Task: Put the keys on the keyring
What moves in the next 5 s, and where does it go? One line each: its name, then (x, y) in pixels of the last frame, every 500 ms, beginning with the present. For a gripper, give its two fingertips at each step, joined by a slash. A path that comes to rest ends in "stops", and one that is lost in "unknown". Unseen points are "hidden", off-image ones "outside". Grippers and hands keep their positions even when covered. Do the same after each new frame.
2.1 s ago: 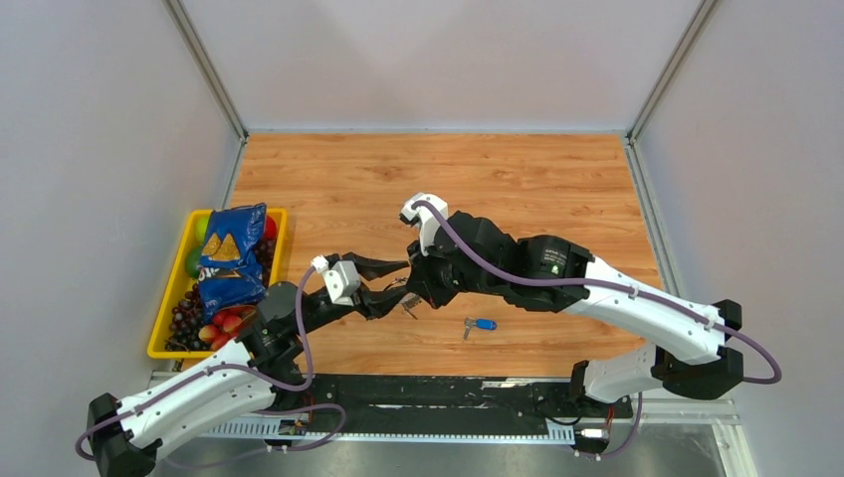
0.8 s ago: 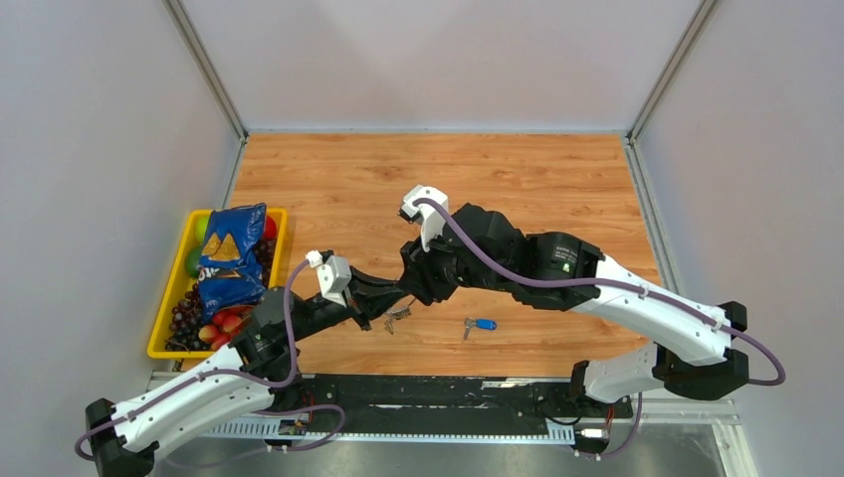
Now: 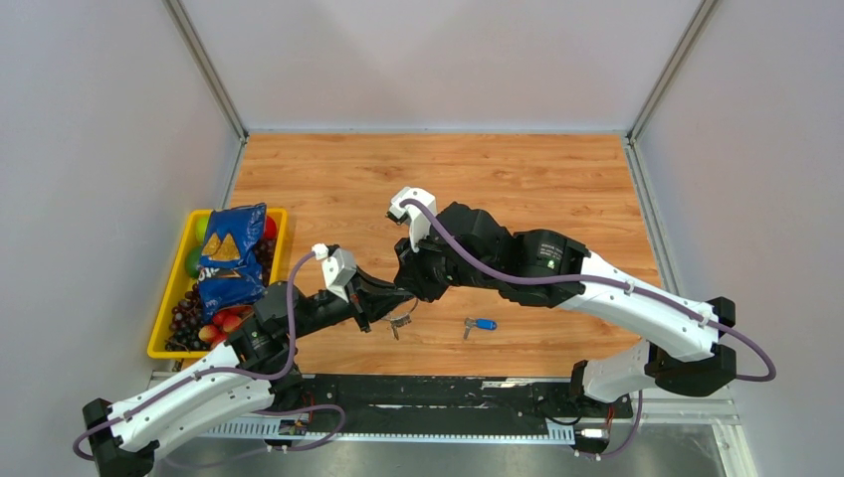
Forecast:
metal keyring: (405, 302) (405, 302) (405, 300) (406, 298) (405, 294) (402, 290) (398, 286) (396, 285) stops
silver key with dark tag: (398, 324) (397, 324) (399, 319) (402, 313) (402, 309) (400, 309) (396, 304) stops
robot's left gripper: (414, 290)/(414, 290) (413, 291)/(413, 291) (412, 290)/(412, 290) (409, 285)/(412, 293) (405, 279)/(410, 290) (398, 266)/(404, 278) (396, 268)/(402, 279) (394, 268)/(398, 275) stops

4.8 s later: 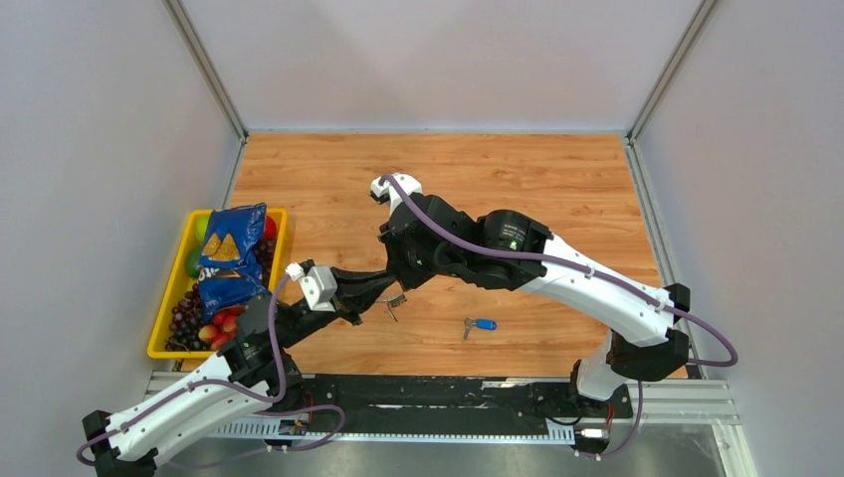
metal keyring: (392, 289) (390, 285) (390, 282) (388, 277) (380, 272) (365, 260) stops
silver key with dark tag: (396, 304) (391, 302) (390, 301) (388, 298) (380, 292) (367, 285) stops
robot's left gripper: (396, 272)/(396, 272) (394, 271)/(394, 271) (392, 267)/(392, 267) (392, 268)/(392, 268) (379, 257)/(379, 257) (362, 248)/(362, 248) stops
robot's right gripper: (391, 268)/(391, 268) (388, 267)/(388, 267) (404, 269)/(419, 260) (397, 269)/(409, 261) (445, 280)/(459, 274) (468, 310)/(482, 308) (468, 317)/(480, 315) (469, 326)/(480, 321) (468, 323)/(478, 317) stops

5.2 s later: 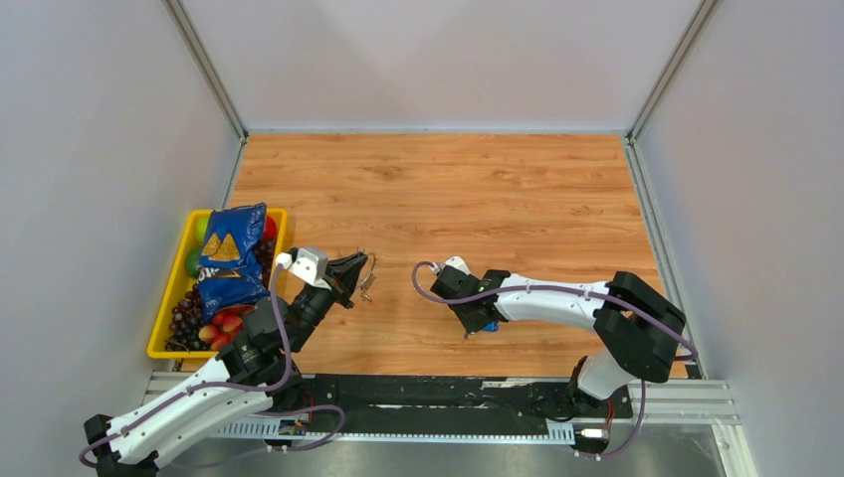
metal keyring: (365, 264) (365, 264) (373, 269) (381, 279) (382, 287) stops
silver key with dark tag: (368, 286) (368, 286) (375, 289) (381, 300) (382, 307) (381, 310) (378, 311) (377, 313) (378, 312) stops
key with blue tag: (480, 325) (455, 299) (438, 311) (411, 309) (397, 306) (389, 303) (386, 302) (385, 302) (383, 301) stops
robot's left gripper: (365, 254)/(365, 254) (365, 254)/(365, 254) (372, 258)/(372, 258) (380, 268)/(380, 268) (382, 275)/(382, 275) stops
robot's right gripper: (476, 322)/(476, 322) (463, 294)/(463, 294) (438, 301)/(438, 301) (409, 302)/(409, 302) (393, 294)/(393, 294) (386, 290)/(386, 290) (383, 287)/(383, 287) (383, 284)/(383, 284) (380, 284)/(380, 284) stops

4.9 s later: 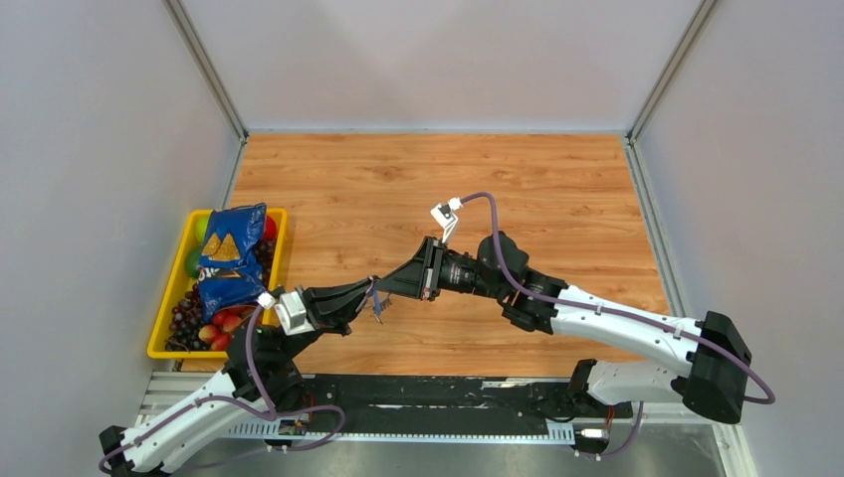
robot's right gripper: (376, 282)/(376, 282) (374, 275)/(374, 275) (368, 268)/(368, 268) (387, 273)/(387, 273) (386, 297)/(386, 297) (378, 295)/(378, 295) (375, 292)/(375, 292) (375, 287)/(375, 287) (374, 283)/(374, 283) (367, 283)/(367, 283) (369, 276)/(369, 276)

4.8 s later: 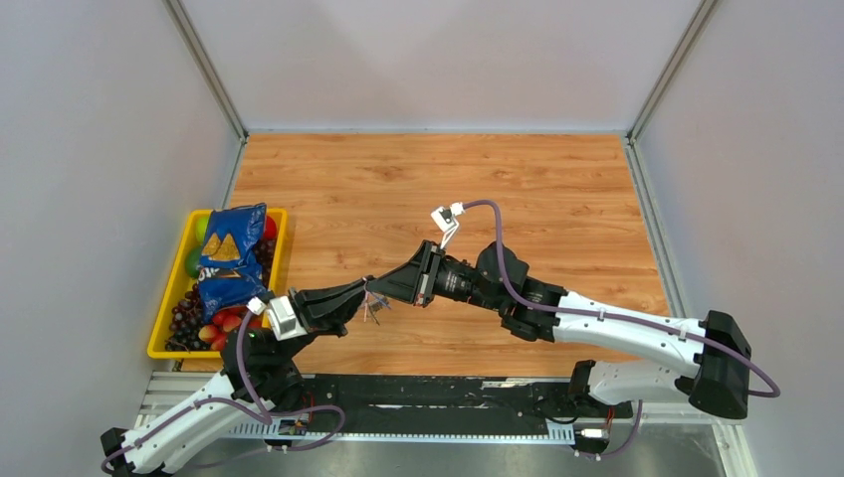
metal keyring: (376, 290) (377, 291) (377, 290) (377, 285) (385, 285) (385, 267) (389, 252) hidden hidden hidden hidden
silver key with dark tag: (373, 310) (375, 312) (376, 311) (376, 304) (382, 302) (382, 297) (385, 284) hidden hidden hidden hidden
key with blue tag: (377, 300) (380, 295) (382, 293) (389, 290) (407, 298) (391, 288) (390, 277) hidden (409, 254) (416, 253) (421, 253)
robot's left gripper: (374, 280)/(374, 280) (375, 282)/(375, 282) (378, 279)/(382, 286) (385, 283)/(385, 283) (390, 284)/(390, 284) (395, 269)/(395, 269) (394, 255)/(394, 255) (397, 238)/(397, 238) (434, 246)/(434, 246) (453, 256)/(458, 259) (462, 246)/(484, 262)
robot's right gripper: (369, 282)/(369, 282) (369, 276)/(369, 276) (369, 274)/(369, 274) (376, 271)/(376, 271) (405, 287)/(405, 287) (437, 296)/(441, 293) (457, 307)/(462, 305) (470, 311)/(475, 308) (483, 312)/(488, 309) (485, 314)/(491, 311) (490, 305)/(500, 299)

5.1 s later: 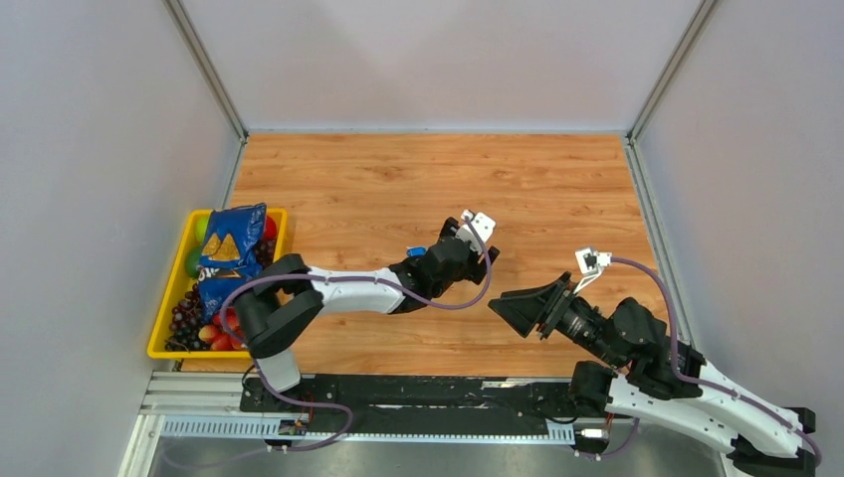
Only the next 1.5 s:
robot's left gripper: (464, 237)/(489, 255) (437, 224)/(470, 247) (385, 235)/(418, 258) (356, 254)/(389, 276)
robot's right gripper: (489, 302)/(501, 295) (477, 285)/(503, 272) (458, 268)/(492, 254) (452, 262)/(494, 251)

